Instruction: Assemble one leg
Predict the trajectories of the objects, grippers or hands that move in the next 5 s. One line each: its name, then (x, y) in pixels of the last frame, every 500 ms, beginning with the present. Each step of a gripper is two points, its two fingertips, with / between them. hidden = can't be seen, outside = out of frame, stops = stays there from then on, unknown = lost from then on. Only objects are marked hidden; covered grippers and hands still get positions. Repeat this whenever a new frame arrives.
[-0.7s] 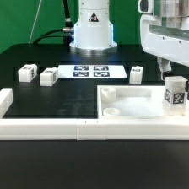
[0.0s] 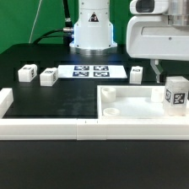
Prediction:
gripper: (166, 82)/outside (163, 86)/outside (165, 89)/outside (170, 88)/(185, 85) (168, 87)/(185, 86) (168, 85)/(183, 88) (169, 84)/(180, 89) (165, 81)/(187, 91) (160, 82)/outside (159, 86)/outside (163, 87)/outside

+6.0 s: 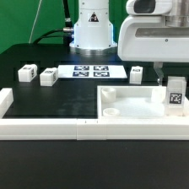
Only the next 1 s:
white table leg with tags: (175, 96) (169, 95) (162, 94)
white square tabletop: (140, 106) (136, 104) (132, 103)
gripper: (168, 85)/(185, 86) (157, 82)/(172, 86) (145, 80)/(170, 88)

